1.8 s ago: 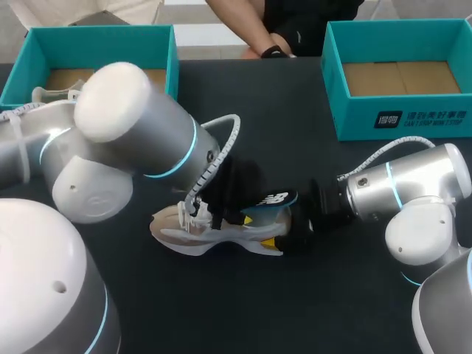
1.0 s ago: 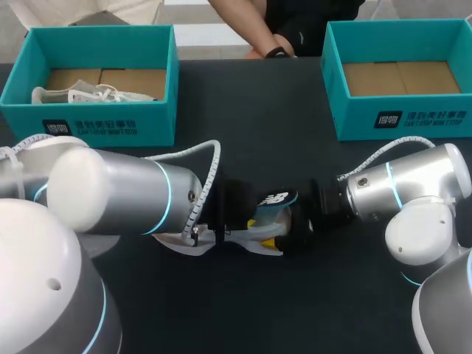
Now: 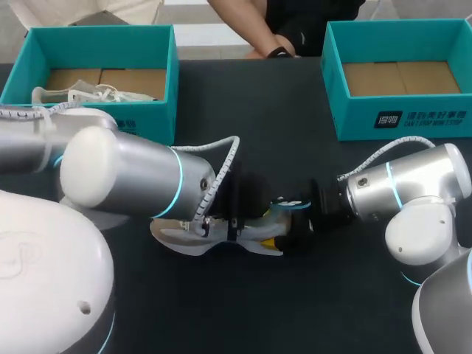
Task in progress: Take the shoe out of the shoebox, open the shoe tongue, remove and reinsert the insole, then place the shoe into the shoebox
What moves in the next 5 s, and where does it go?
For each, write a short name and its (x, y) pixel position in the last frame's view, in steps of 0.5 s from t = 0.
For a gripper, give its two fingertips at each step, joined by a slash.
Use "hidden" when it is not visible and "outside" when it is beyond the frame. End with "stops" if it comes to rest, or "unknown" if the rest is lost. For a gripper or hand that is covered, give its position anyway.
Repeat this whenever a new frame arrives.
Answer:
black and blue insole: (249, 209) (258, 192) (265, 166) (266, 140) (266, 133) (268, 133) (267, 127) (266, 121) (268, 117) (278, 118) (286, 119)
robot's left gripper: (267, 208)/(267, 210) (275, 190)/(275, 192) (285, 155)/(284, 157) (280, 136)/(279, 138) (271, 128)/(270, 130) (270, 119)/(269, 121) (266, 111)/(266, 113) (266, 108)/(266, 109) (268, 82)/(267, 82) (284, 88)/(283, 88) (286, 83)/(286, 83)

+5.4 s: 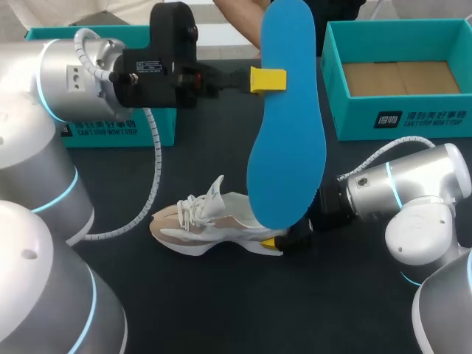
robot's right gripper: (262, 246)/(262, 219) (263, 249)/(263, 216) (267, 246)/(268, 214) (268, 245)/(270, 210) (273, 244)/(276, 209) (274, 242)/(278, 207) (274, 238)/(277, 202) (272, 238)/(275, 202) (263, 230)/(267, 193) (247, 219)/(250, 184) (237, 225)/(240, 196)

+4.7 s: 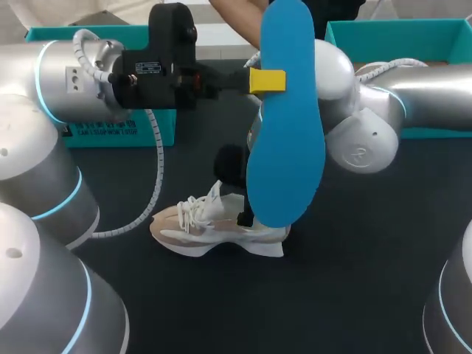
beige and white sneaker: (222, 226) (222, 226) (224, 214) (226, 202) (233, 200) (239, 201) (238, 203) (238, 210) (239, 214) stops
robot's right gripper: (240, 226)/(242, 191) (237, 219)/(238, 201) (240, 212)/(241, 211) (241, 194)/(242, 192) (246, 193)/(247, 192) (249, 199)/(251, 199) (250, 205)/(251, 205) (250, 214)/(252, 214) (240, 210)/(256, 212) (244, 197)/(277, 208) (247, 173)/(275, 195)

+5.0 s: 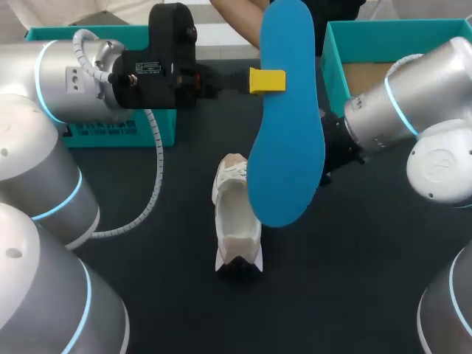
black and blue insole: (287, 119) (287, 119) (287, 119) (287, 119) (287, 119) (274, 113) (230, 122) (228, 127) (224, 132) (215, 142) (206, 152)
robot's left gripper: (286, 83)/(285, 83) (286, 83)/(285, 83) (286, 83)/(285, 83) (286, 83)/(285, 83) (286, 83)/(285, 83) (274, 93)/(273, 93) (230, 117)/(229, 119) (220, 120)/(220, 122) (220, 136)/(220, 139) (220, 149)/(220, 151) (206, 162)/(205, 164)
robot's right gripper: (247, 173)/(275, 195) (263, 129)/(275, 163) (270, 126)/(274, 162) (270, 126)/(275, 162) (271, 126)/(275, 162) (270, 126)/(275, 162) (270, 126)/(275, 162) (270, 126)/(275, 162) (270, 126)/(275, 162) (271, 125)/(275, 161) (265, 124)/(268, 162)

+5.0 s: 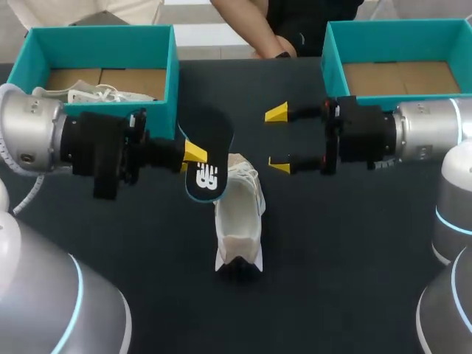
black and blue insole: (206, 152) (225, 152) (241, 152) (240, 150) (243, 155) (238, 164) (240, 167) (240, 167) (241, 166) (243, 163) (244, 160)
robot's left gripper: (206, 162)/(205, 164) (225, 166)/(224, 167) (242, 166)/(242, 167) (240, 170)/(239, 172) (213, 148)/(204, 175) (221, 120)/(194, 158) (236, 124)/(194, 151) (234, 125)/(183, 134) (239, 125)/(186, 129) (252, 117)/(199, 124) (239, 119)/(191, 132)
robot's right gripper: (265, 124)/(268, 162) (249, 124)/(253, 159) (244, 126)/(246, 144) (242, 135)/(242, 137) (245, 140)/(245, 142) (239, 150)/(240, 152) (239, 151)/(239, 153) (240, 151)/(241, 152) (239, 151)/(240, 153) (240, 149)/(240, 150) (243, 147)/(244, 148)

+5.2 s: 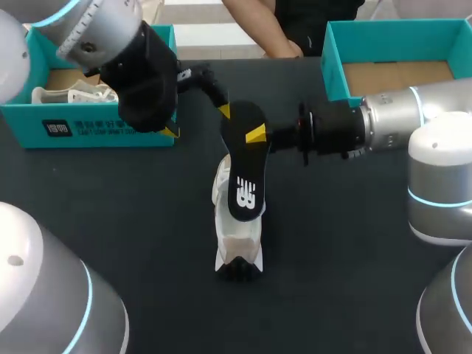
black and blue insole: (245, 159) (244, 158) (241, 156) (237, 156) (226, 164) (222, 164) (220, 163) (218, 162) (212, 165) (200, 170) (196, 172)
robot's left gripper: (227, 117)/(181, 135) (204, 109)/(172, 142) (188, 107)/(176, 145) (179, 112)/(185, 150) (200, 116)/(210, 153) (215, 124)/(219, 144) (218, 125)/(220, 141) (218, 131)/(219, 140) (216, 137)/(216, 140) (202, 148)/(202, 151) (200, 147)/(200, 151)
robot's right gripper: (245, 144)/(246, 146) (248, 145)/(248, 147) (247, 139)/(247, 141) (240, 141)/(240, 143) (229, 149)/(229, 150) (225, 149)/(225, 151) (220, 148)/(221, 149) (219, 147)/(219, 149) (222, 140)/(223, 150) (246, 130)/(248, 154) (257, 132)/(251, 146)

